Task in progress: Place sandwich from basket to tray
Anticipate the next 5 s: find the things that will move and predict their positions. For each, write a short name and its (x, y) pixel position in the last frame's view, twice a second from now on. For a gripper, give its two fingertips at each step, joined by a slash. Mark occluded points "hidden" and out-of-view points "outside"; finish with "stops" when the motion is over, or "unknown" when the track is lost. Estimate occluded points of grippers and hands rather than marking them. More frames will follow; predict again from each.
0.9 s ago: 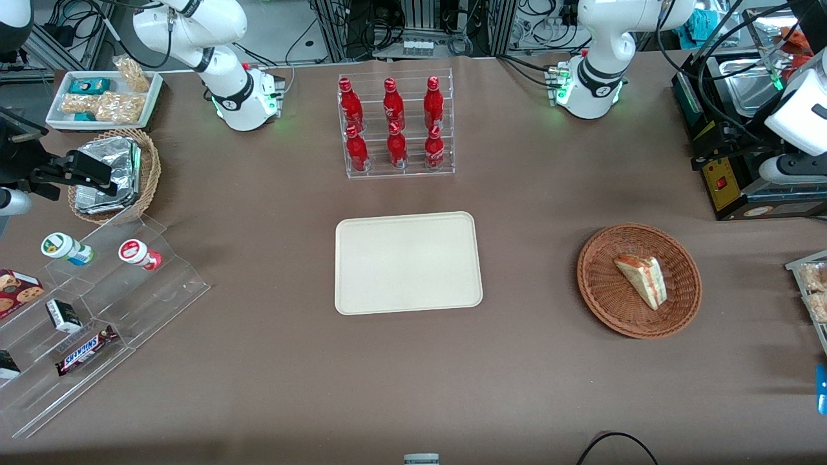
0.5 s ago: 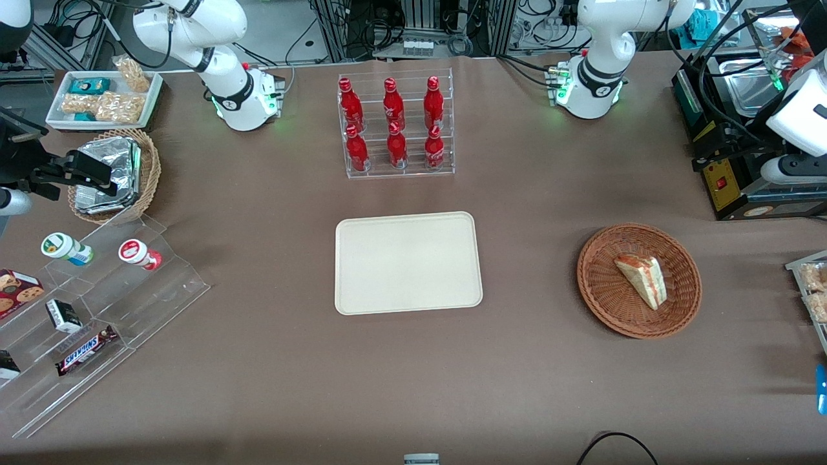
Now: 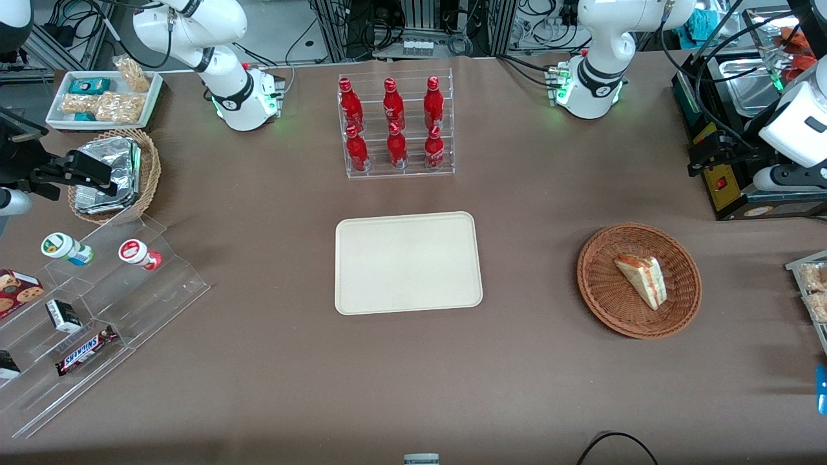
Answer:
triangular sandwich: (643, 279) (643, 279) (643, 279) (643, 279) (643, 279) (633, 264) (534, 275) (469, 265) (406, 254) stops
gripper: (692, 172)/(746, 171) (668, 203)/(717, 202) (647, 257)/(687, 255) (647, 274)/(674, 254) (635, 276)/(652, 259) (632, 251)/(638, 248) (536, 252)/(541, 251) (436, 246)/(441, 245) (403, 237)/(409, 236) (392, 240)/(409, 237) (428, 233)/(465, 222)

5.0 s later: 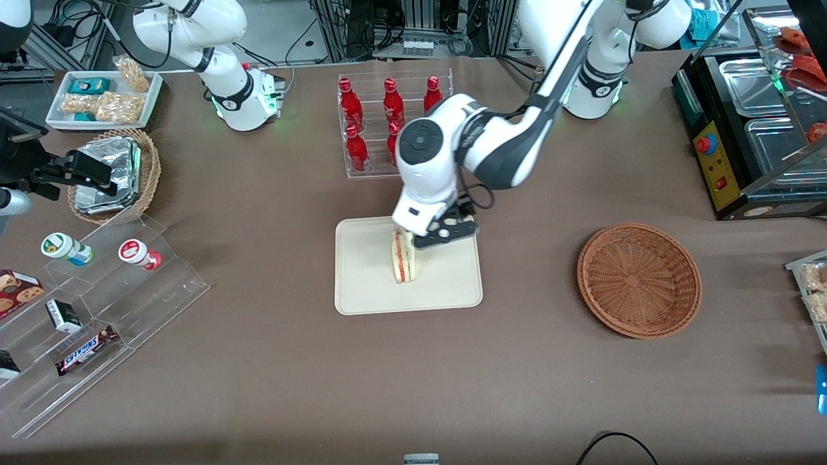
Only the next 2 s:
gripper: (425, 233)/(463, 222) (495, 250)/(534, 240) (559, 220)/(603, 215) (630, 188)/(681, 189) (679, 185)/(733, 185)

